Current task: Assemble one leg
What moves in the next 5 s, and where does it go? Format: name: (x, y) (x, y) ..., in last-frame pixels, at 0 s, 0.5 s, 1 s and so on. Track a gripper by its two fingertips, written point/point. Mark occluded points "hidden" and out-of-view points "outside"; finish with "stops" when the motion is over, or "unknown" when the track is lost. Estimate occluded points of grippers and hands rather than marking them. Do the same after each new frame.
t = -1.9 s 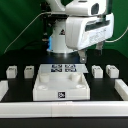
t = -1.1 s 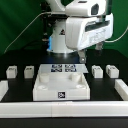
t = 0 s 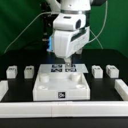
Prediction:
white square tabletop: (62, 86) (62, 86) (62, 86) (62, 86) (59, 86) (58, 87) (65, 88) (74, 89) (81, 90) (92, 93) (95, 94)
gripper: (69, 66)/(77, 60) (65, 69)/(67, 62) (65, 77)/(65, 70) (65, 81)/(66, 73) (65, 77)/(65, 76) (65, 77)/(65, 76) (69, 77)/(69, 77) (78, 79)/(78, 79) (81, 80)/(81, 79) (92, 82)/(92, 81) (95, 83)/(95, 83)

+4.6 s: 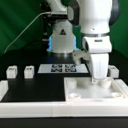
gripper: (93, 82)/(93, 81) (95, 83)/(95, 83) (96, 86)/(94, 80) (96, 85)/(94, 78) (97, 69)/(98, 64) (95, 68)/(99, 63) (92, 68)/(106, 64) (101, 66)/(119, 64) (108, 66)/(125, 64) (105, 66)/(122, 64) (105, 65)/(121, 64)

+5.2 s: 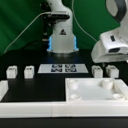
white table leg with tags: (113, 71) (113, 71) (113, 71) (113, 71) (113, 71) (113, 71) (114, 71) (111, 64) (109, 61) (108, 58) (106, 57)
gripper: (106, 66)/(123, 65) (108, 67)/(124, 66) (107, 67)/(123, 66) (106, 70)/(122, 69) (106, 73)/(121, 71) (110, 73)/(117, 72) (110, 71)/(117, 71) (106, 59)/(113, 59) (108, 61)/(116, 61) (103, 57)/(111, 56) (102, 56)/(110, 55)

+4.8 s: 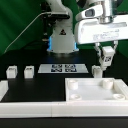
white table leg with tags: (107, 58) (104, 56) (108, 58) (110, 60) (106, 64) (105, 68) (113, 70) (120, 74) (121, 76) (121, 78) (121, 80)
gripper: (103, 56)/(111, 55) (100, 54)/(108, 53) (104, 56)/(113, 55) (106, 56)/(115, 55) (103, 59)/(112, 58) (99, 63)/(109, 63) (107, 65)/(117, 64) (116, 70)/(126, 69) (117, 72)/(126, 71) (114, 75)/(124, 74) (114, 75)/(123, 74)

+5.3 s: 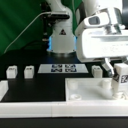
white table leg with tags: (121, 80) (120, 83) (120, 83) (121, 83) (121, 83) (121, 83) (121, 83) (121, 83) (121, 83) (120, 83) (118, 83)
gripper: (116, 76)/(125, 75) (115, 79)/(124, 78) (114, 79)/(123, 78) (108, 81)/outside (109, 76)/outside (112, 75)/outside (110, 73)/outside (111, 74)/outside (111, 78)/outside (113, 80)/outside (115, 80)/(125, 77)

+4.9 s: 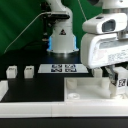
gripper: (116, 80)/(125, 77) (116, 79)/(127, 78) (114, 78)/(126, 79) (113, 77)/(123, 80) (115, 77)/(121, 81) (111, 76)/(127, 84) (108, 78)/outside (106, 80)/outside (106, 82)/outside (112, 81)/(123, 79) (112, 80)/(124, 79)

